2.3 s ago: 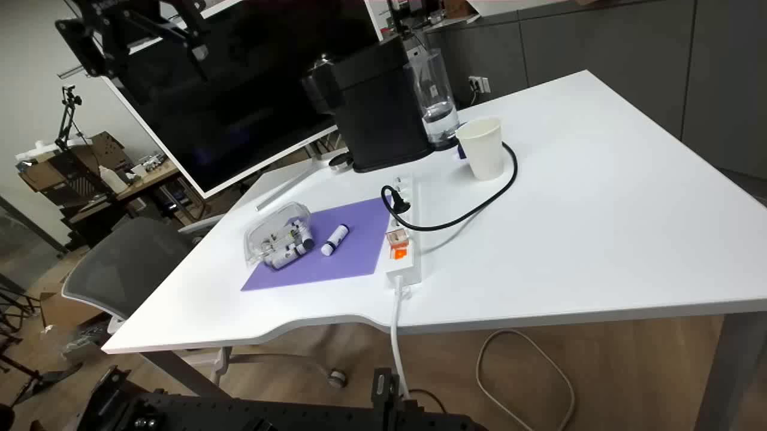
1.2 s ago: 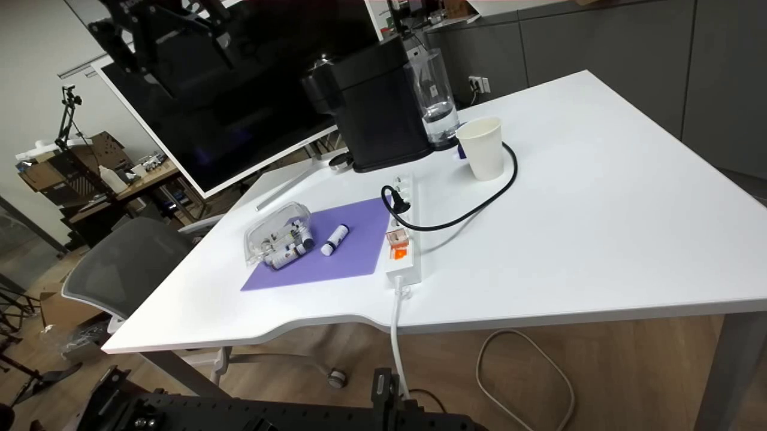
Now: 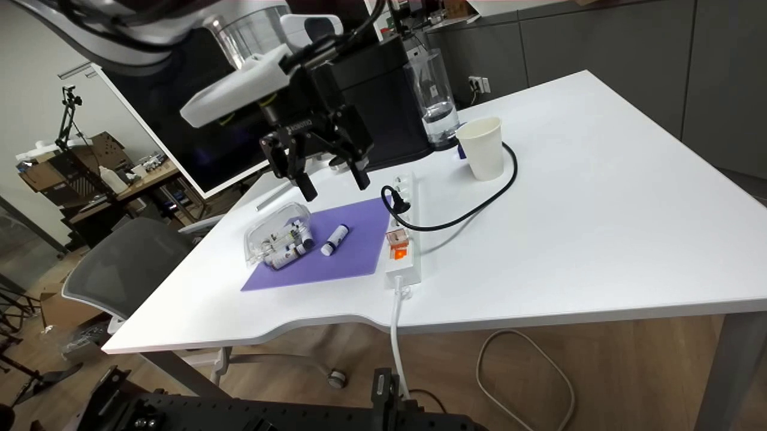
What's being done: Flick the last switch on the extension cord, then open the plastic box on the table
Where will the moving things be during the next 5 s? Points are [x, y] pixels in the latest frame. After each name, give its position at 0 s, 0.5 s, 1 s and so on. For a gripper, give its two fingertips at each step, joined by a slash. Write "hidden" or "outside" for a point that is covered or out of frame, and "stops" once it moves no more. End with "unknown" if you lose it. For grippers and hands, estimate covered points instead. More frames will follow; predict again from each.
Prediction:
gripper: [366, 186]/[317, 198] [390, 196]/[348, 210] [377, 207]/[361, 212] [382, 220]/[381, 220] [380, 223]/[380, 223] [385, 234]/[384, 234] [395, 252]/[395, 252] [399, 255]/[399, 255] [397, 249]/[396, 249] [405, 248]/[405, 248] [405, 248]/[405, 248]

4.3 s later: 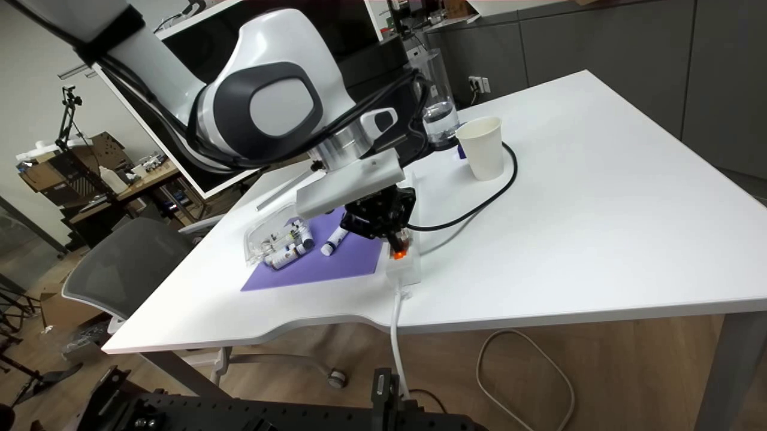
gripper: [402, 248]/[402, 248] [405, 248]/[405, 248] [405, 248]/[404, 248] [400, 249]/[400, 249] [391, 253]/[390, 253] [393, 254]/[393, 254] [398, 256]/[398, 256] [398, 256]/[398, 256] [376, 243]/[375, 243] [338, 182]/[330, 188] [299, 177]/[274, 199]

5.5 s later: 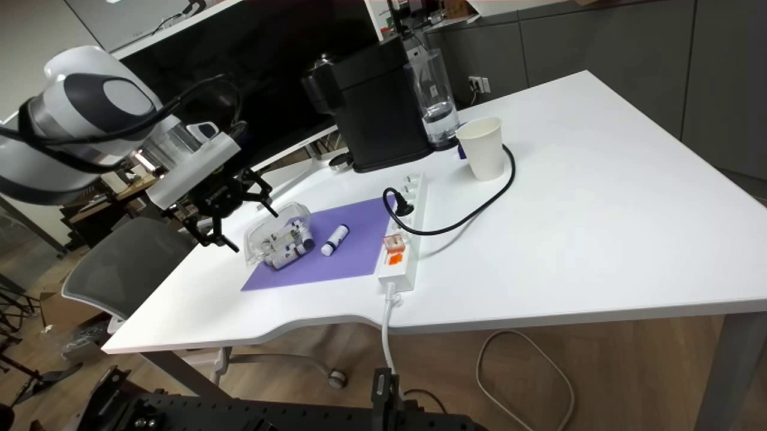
gripper: [275, 216]/[240, 248] [279, 232]/[247, 266] [270, 240]/[241, 276] [263, 240]/[236, 276] [267, 229]/[242, 265] [272, 231]/[248, 267] [274, 235]/[251, 271] [274, 237]/[251, 272] [267, 227]/[244, 263] stops

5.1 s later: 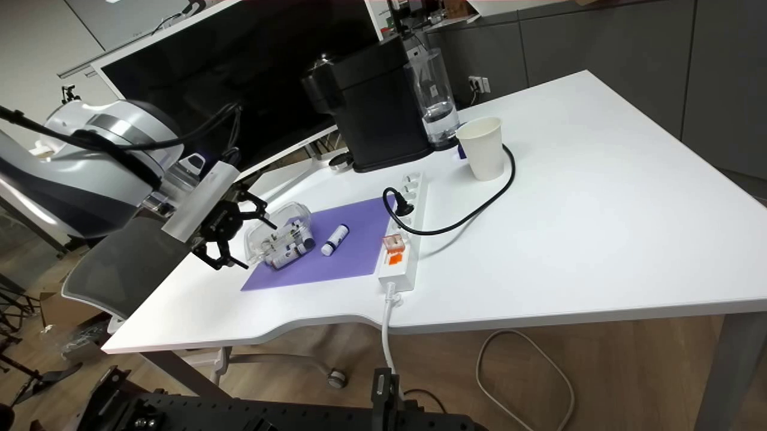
clear plastic box lid: [277, 230] [277, 230] [277, 230] [277, 230] [277, 230] [277, 230] [277, 230] [278, 227] [281, 221] [288, 208] [297, 193]
gripper: [273, 229]/[247, 265] [276, 223]/[252, 259] [275, 221]/[252, 257] [272, 226]/[248, 262] [272, 228]/[247, 263] [275, 229]/[250, 263] [279, 231]/[253, 265] [276, 224]/[252, 258] [278, 215]/[256, 249] [285, 199]/[267, 233] [288, 168]/[273, 203]

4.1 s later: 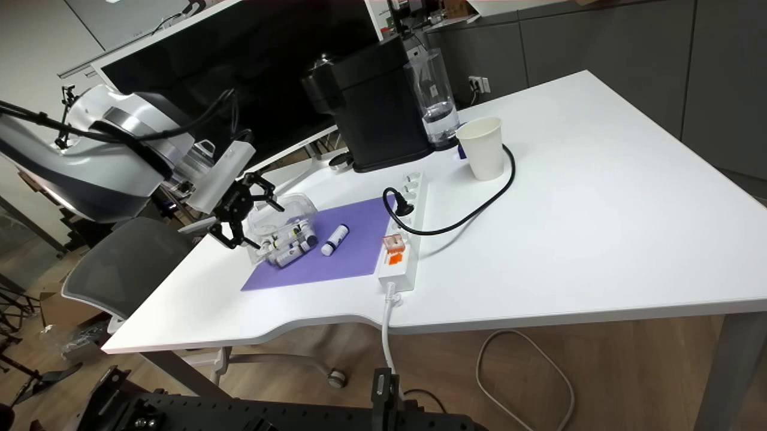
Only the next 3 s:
clear plastic box lid: [282, 219] [290, 204] [299, 189] [308, 175] [322, 184] [336, 193] [346, 200]
gripper: [280, 212]/[259, 246] [285, 191]/[268, 225] [291, 159]/[277, 195] [303, 126]/[291, 163] [310, 97]/[295, 137] [319, 134]/[290, 170] [297, 127]/[265, 163]

